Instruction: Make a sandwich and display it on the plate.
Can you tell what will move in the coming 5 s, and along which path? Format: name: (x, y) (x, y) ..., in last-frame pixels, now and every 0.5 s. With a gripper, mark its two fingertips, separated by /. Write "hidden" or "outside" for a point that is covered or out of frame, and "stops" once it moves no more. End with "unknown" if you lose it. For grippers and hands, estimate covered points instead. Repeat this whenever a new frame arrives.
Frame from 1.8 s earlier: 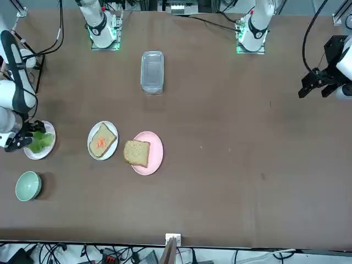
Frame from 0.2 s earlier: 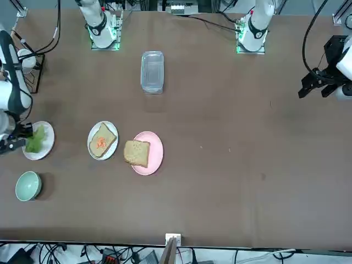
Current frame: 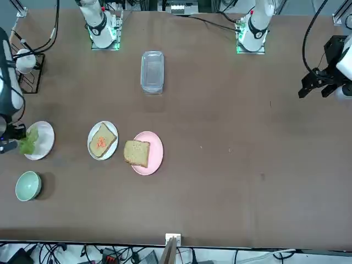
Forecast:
green lettuce leaf: (28, 141) (31, 147) (59, 153) (75, 149) (90, 146) (96, 144) (98, 143) (100, 142) stops
left gripper: (26, 136)/(25, 137) (30, 141)/(30, 143) (57, 144)/(57, 147) (73, 141)/(72, 143) (88, 137)/(87, 140) (94, 134)/(93, 136) (99, 131)/(97, 133) (102, 130)/(100, 132) (102, 129)/(99, 131) (102, 129)/(96, 131) (101, 131)/(97, 136)

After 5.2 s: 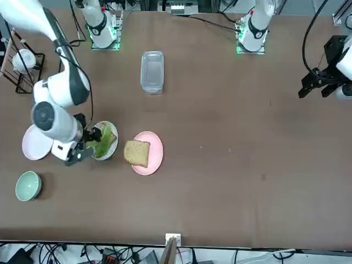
plain bread slice: (137, 153) (137, 153) (137, 153) (137, 153) (137, 153) (137, 153) (136, 153) (135, 153) (138, 152) (124, 149) (109, 146)
left gripper: (101, 134)/(100, 140) (113, 147)/(113, 152) (127, 156)/(127, 160) (134, 157)/(133, 160) (136, 156)/(135, 158) (134, 155)/(133, 157) (131, 155)/(130, 156) (130, 154)/(129, 156) (133, 153)/(131, 155) (118, 150)/(117, 152) (104, 147)/(103, 149)

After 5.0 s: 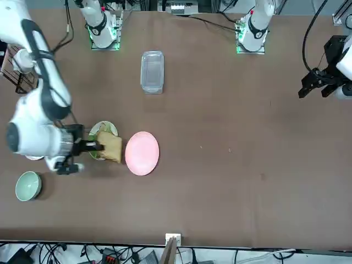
plain bread slice: (109, 146) (97, 142) (98, 140) (97, 139) (95, 137) (94, 136) (93, 134) (97, 134) (98, 135) stops
left gripper: (104, 147)/(103, 149) (92, 143)/(90, 145) (92, 142)/(91, 145) (92, 141)/(90, 144) (90, 140)/(89, 142) (88, 138)/(87, 140) (88, 136)/(87, 138) (92, 135)/(91, 138) (93, 139)/(91, 142) (91, 140)/(88, 147) (89, 141)/(84, 153)

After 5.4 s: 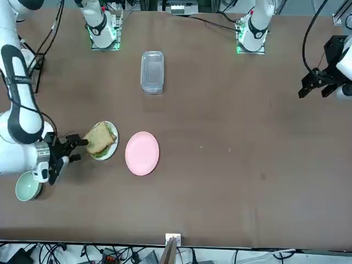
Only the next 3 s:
left gripper: (88, 142)/(81, 157) (66, 141)/(53, 153) (44, 140)/(26, 148) (29, 136)/(6, 141) (31, 122)/(8, 124) (33, 108)/(10, 106) (35, 101)/(11, 98)

